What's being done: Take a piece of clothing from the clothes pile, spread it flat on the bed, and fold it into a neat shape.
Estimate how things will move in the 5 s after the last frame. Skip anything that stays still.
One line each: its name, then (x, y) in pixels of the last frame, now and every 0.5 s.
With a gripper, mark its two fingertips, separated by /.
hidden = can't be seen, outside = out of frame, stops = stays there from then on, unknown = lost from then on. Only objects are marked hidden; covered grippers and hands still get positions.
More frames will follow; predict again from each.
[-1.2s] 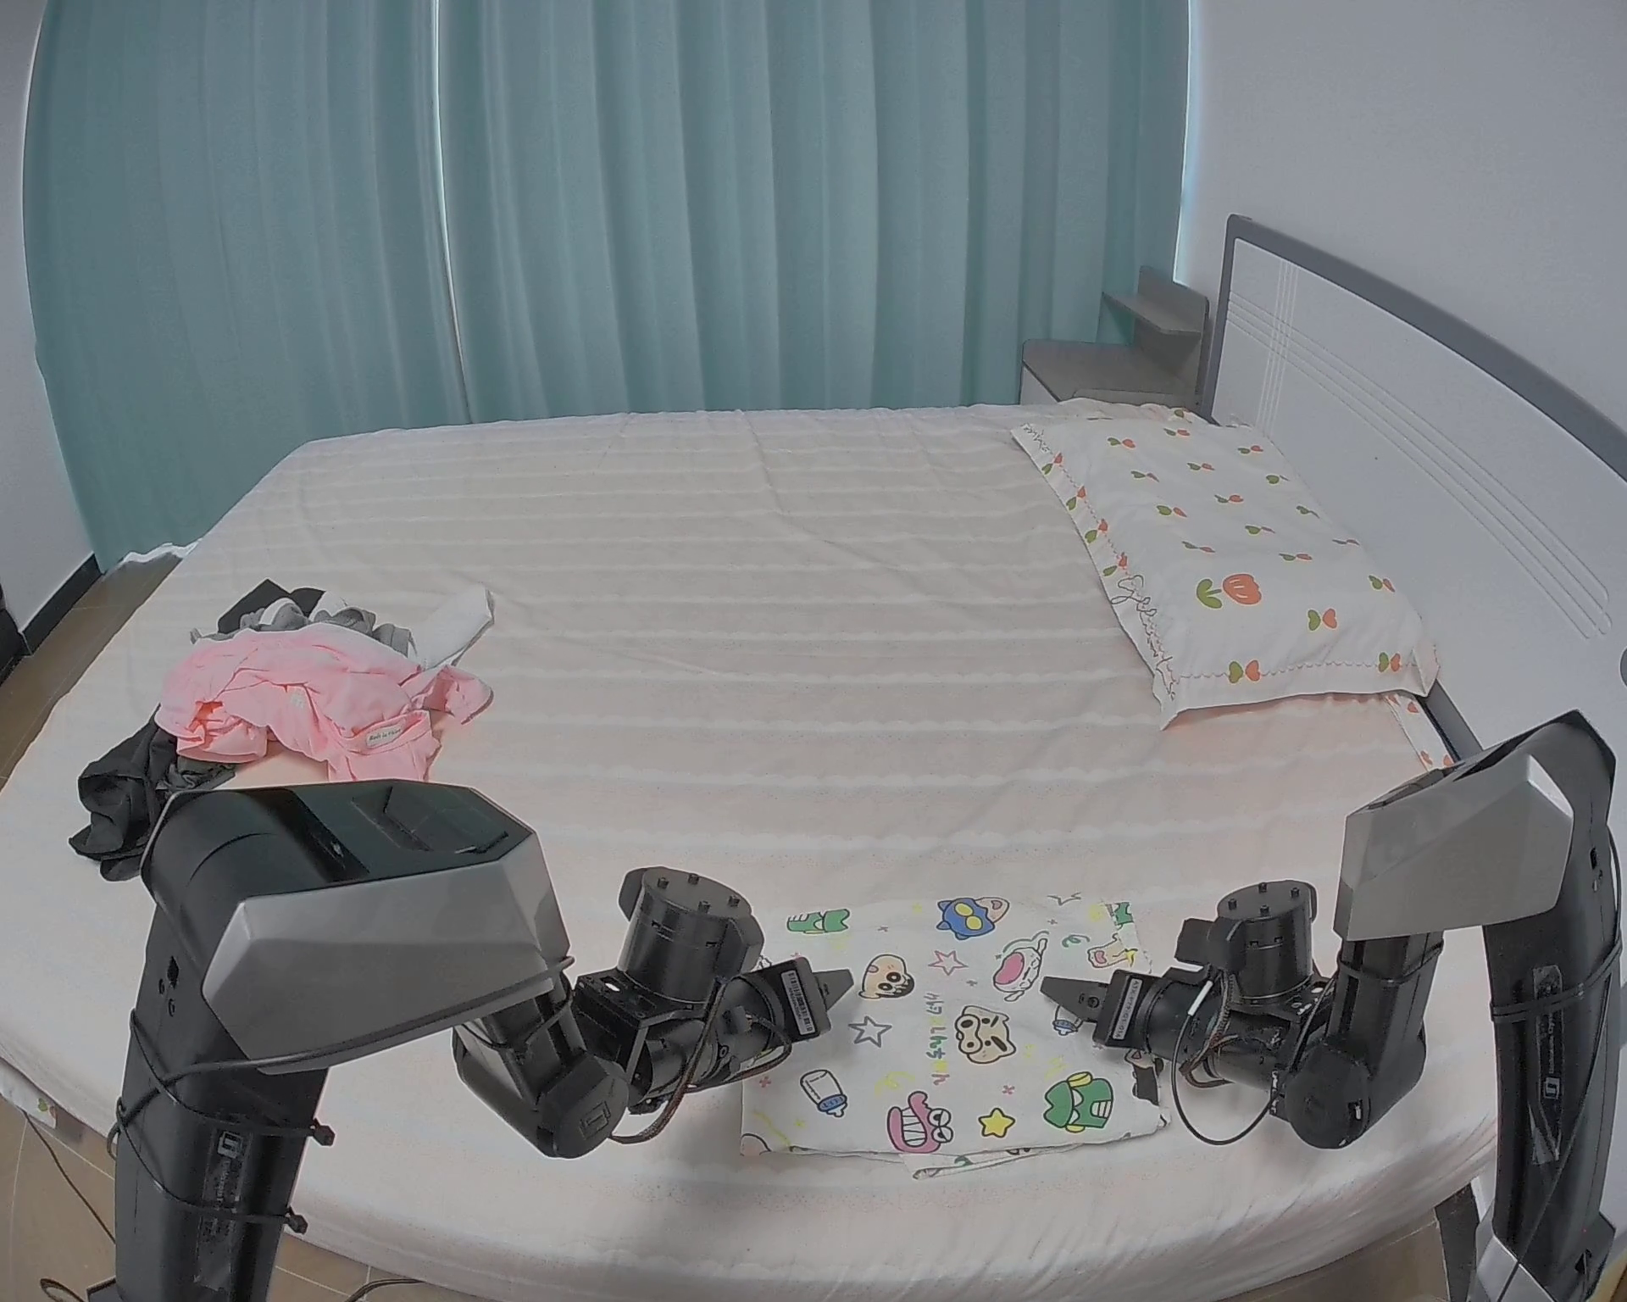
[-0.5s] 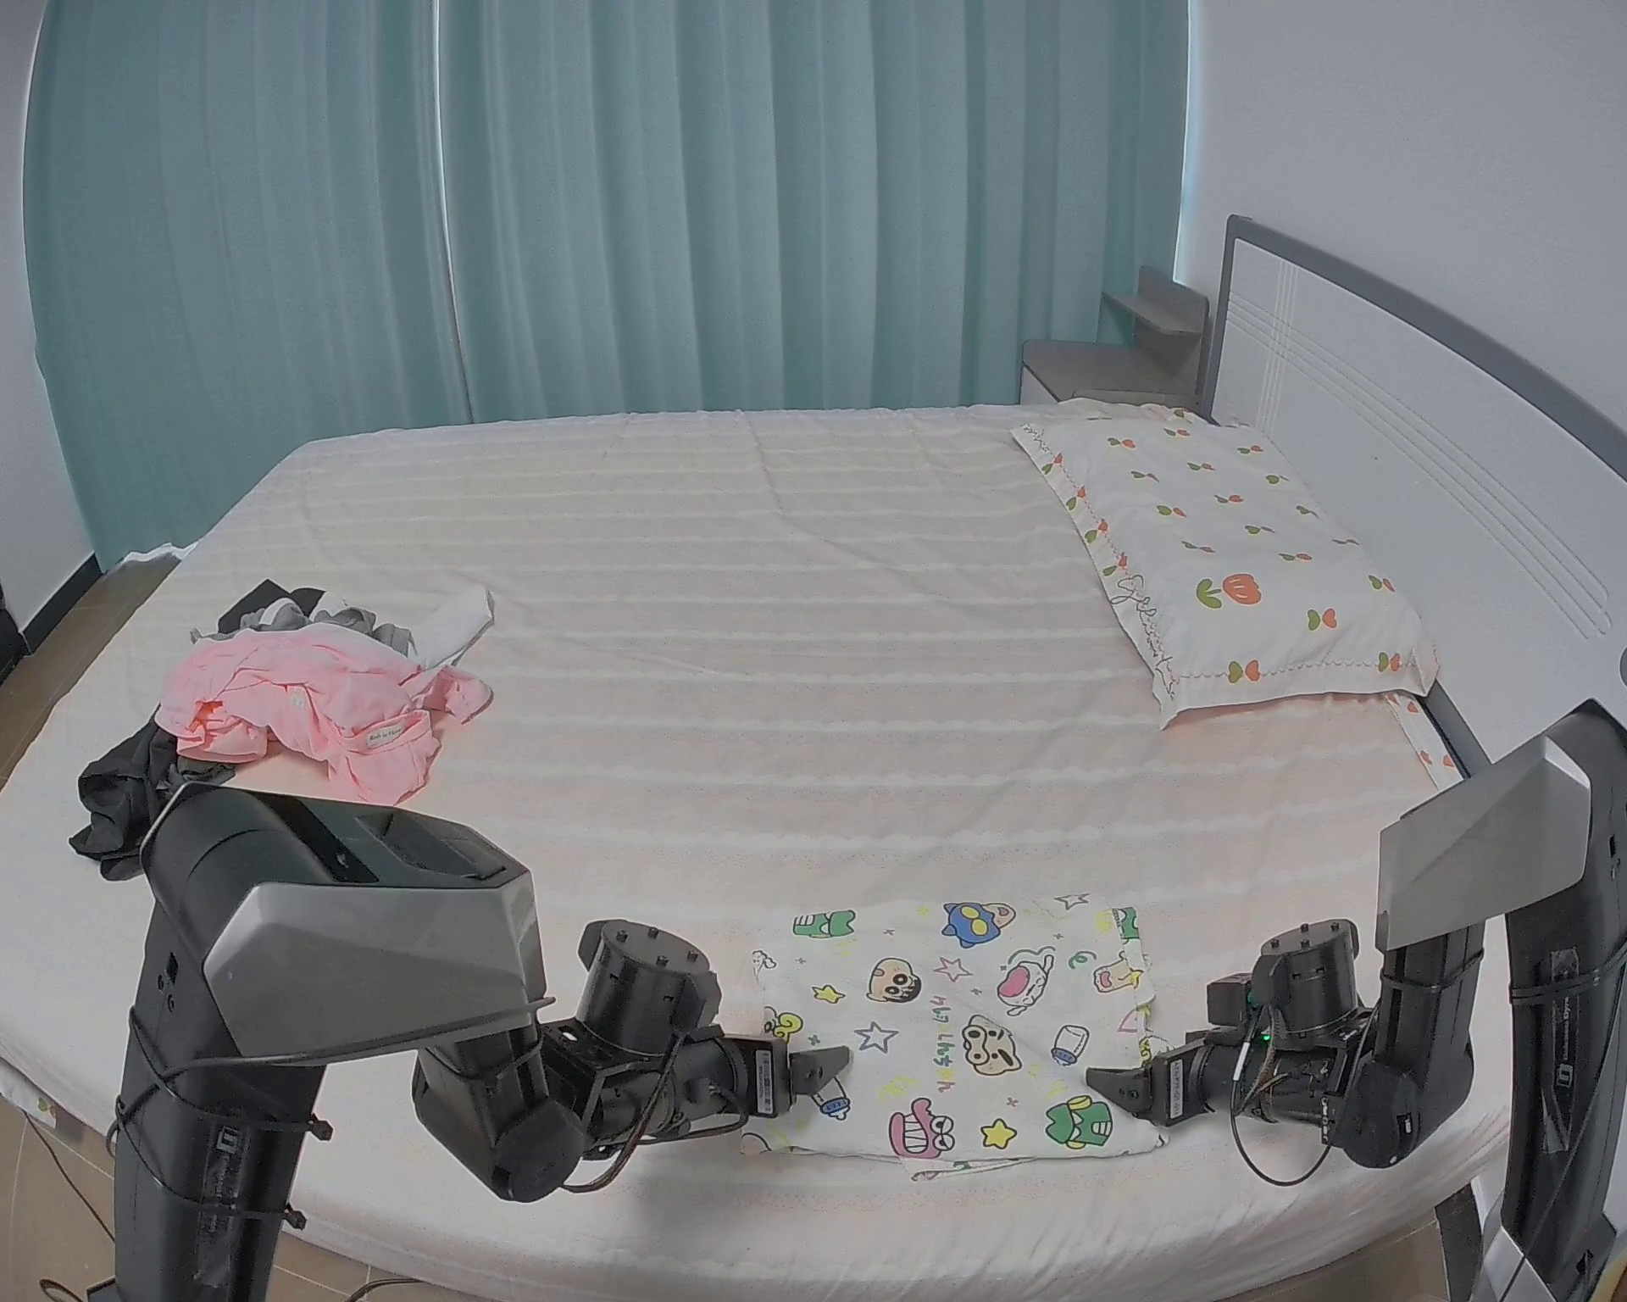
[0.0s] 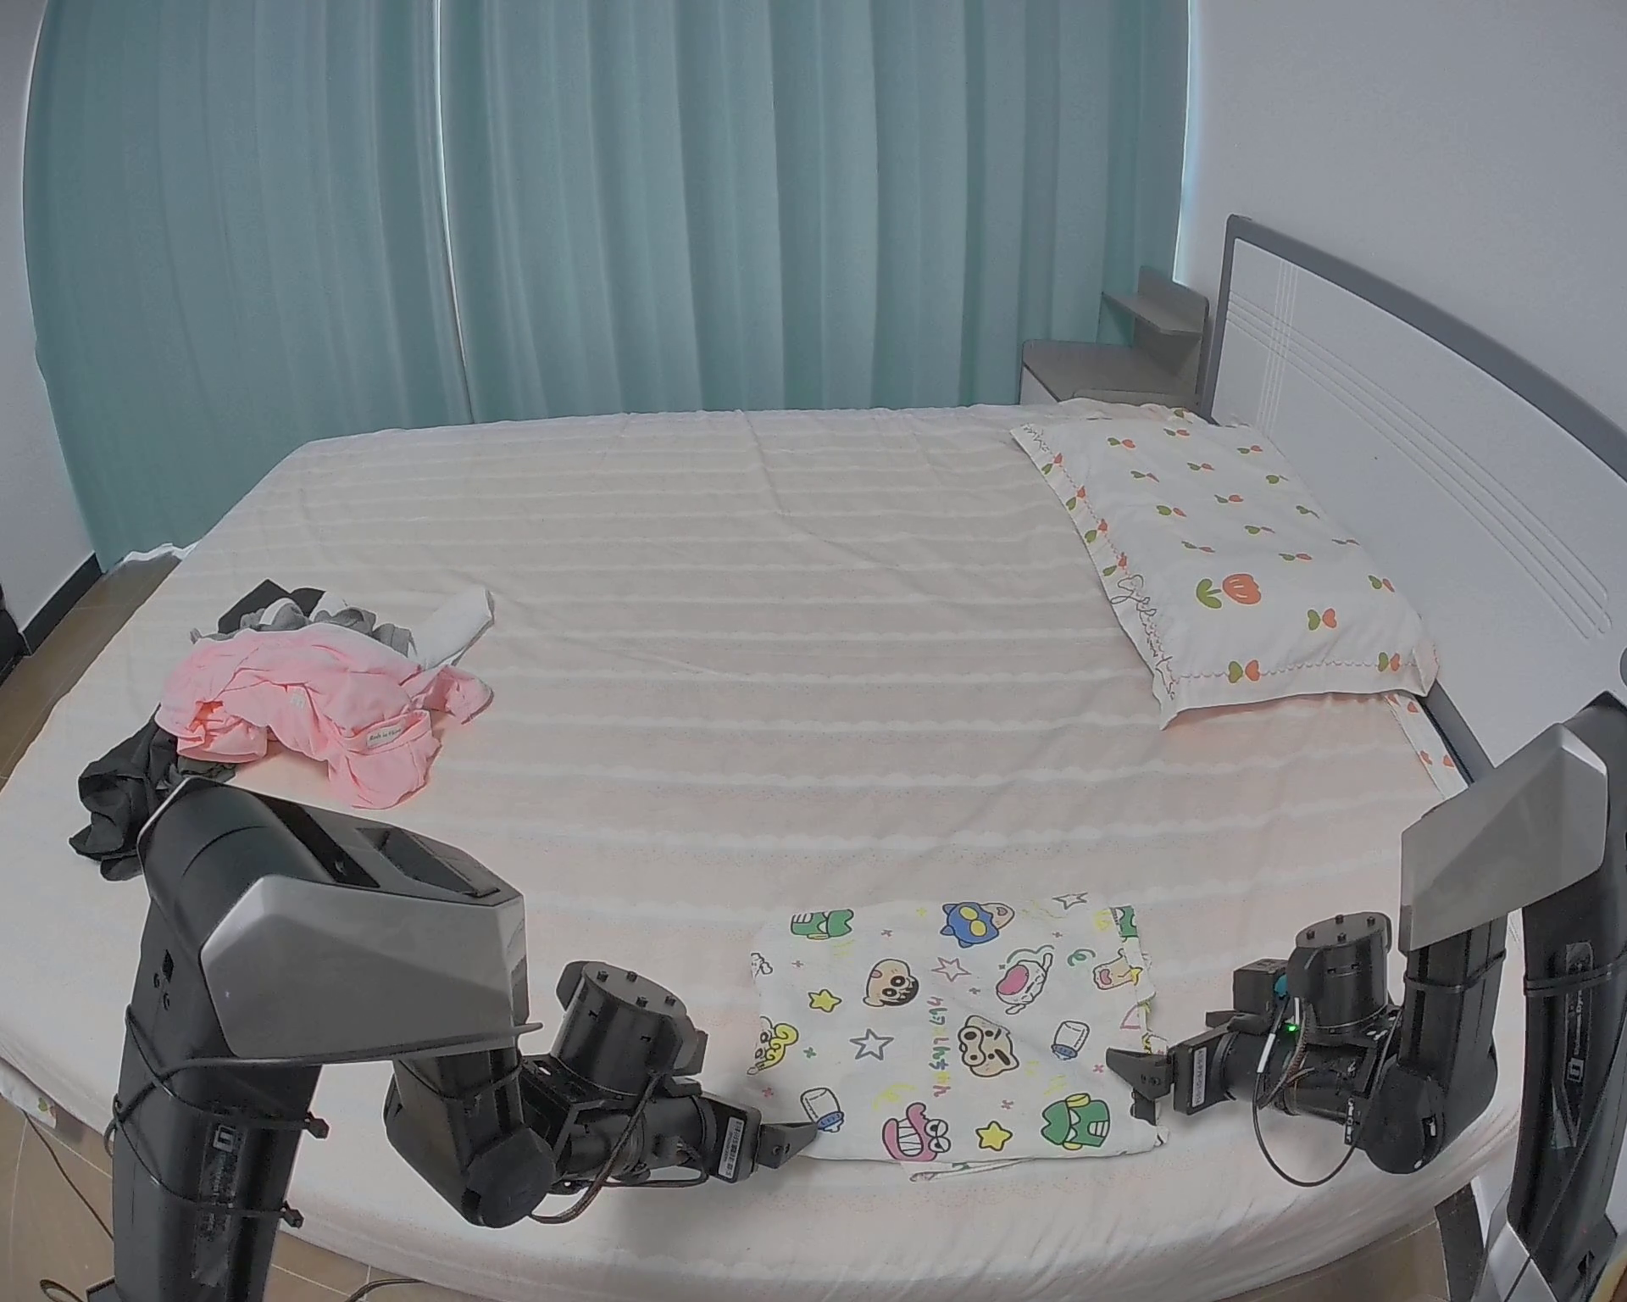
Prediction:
robot's left gripper: (696, 1094)/(807, 1130) (719, 1067)/(818, 1061) (734, 995)/(819, 951) (736, 996)/(827, 968) (725, 987)/(822, 963) (757, 956)/(869, 961) (716, 1033)/(826, 1084) (717, 1011)/(832, 1048) (633, 869)/(760, 876) (438, 741)/(577, 718) (236, 754)/(370, 725)
robot's right gripper: (1115, 1046)/(1211, 1012) (1103, 929)/(1190, 940) (980, 878)/(1055, 916) (999, 868)/(1076, 915) (1051, 846)/(1126, 899) (1085, 822)/(1156, 879) (1086, 827)/(1157, 883) (1092, 817)/(1163, 874) (1210, 757)/(1291, 810) (1403, 804)/(1475, 845) (1522, 951)/(1587, 949)

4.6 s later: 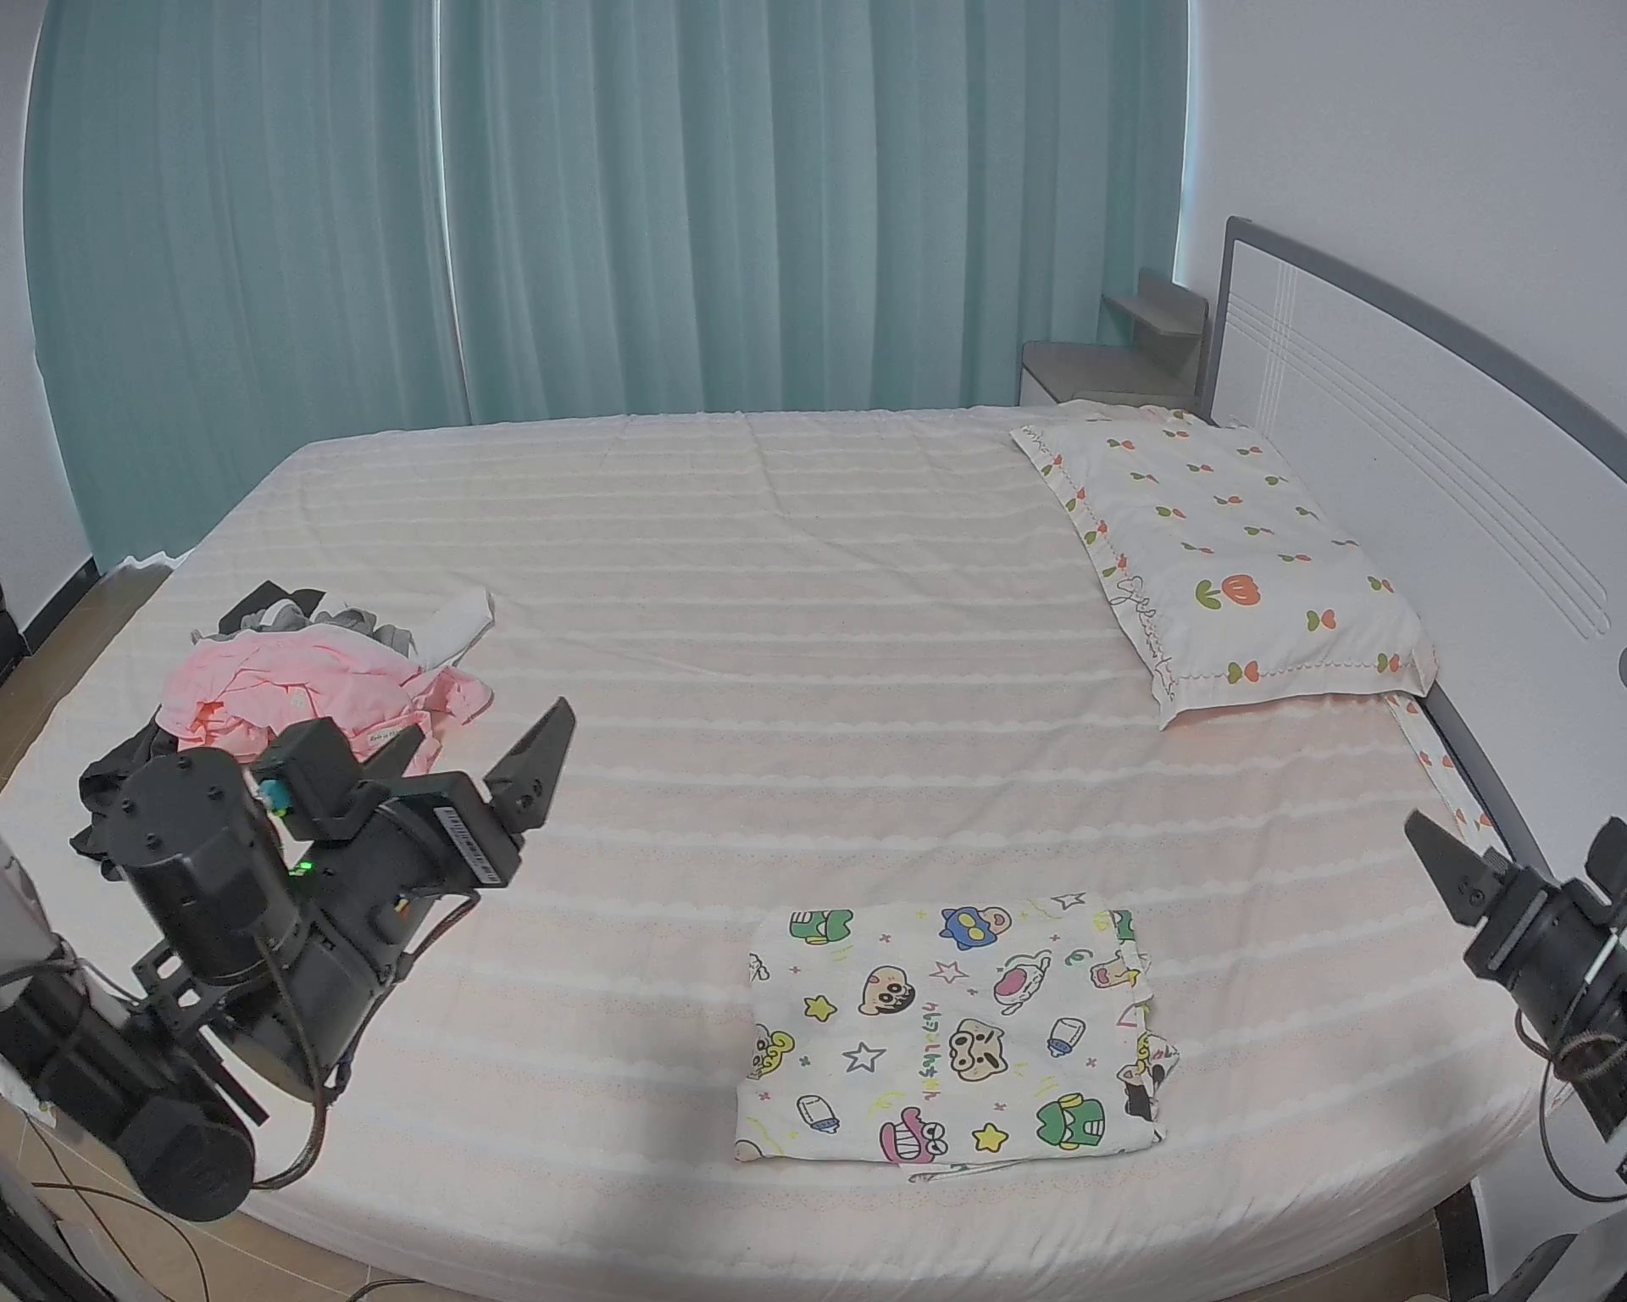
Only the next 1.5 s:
robot's left gripper: (399, 737)/(538, 710) (173, 770)/(303, 747) outside/(94, 927) (2, 1034)/(111, 1070)
robot's right gripper: (1426, 837)/(1497, 871) (1538, 981)/(1606, 965) (1530, 1079)/(1622, 1019) (1530, 1094)/(1625, 1027)

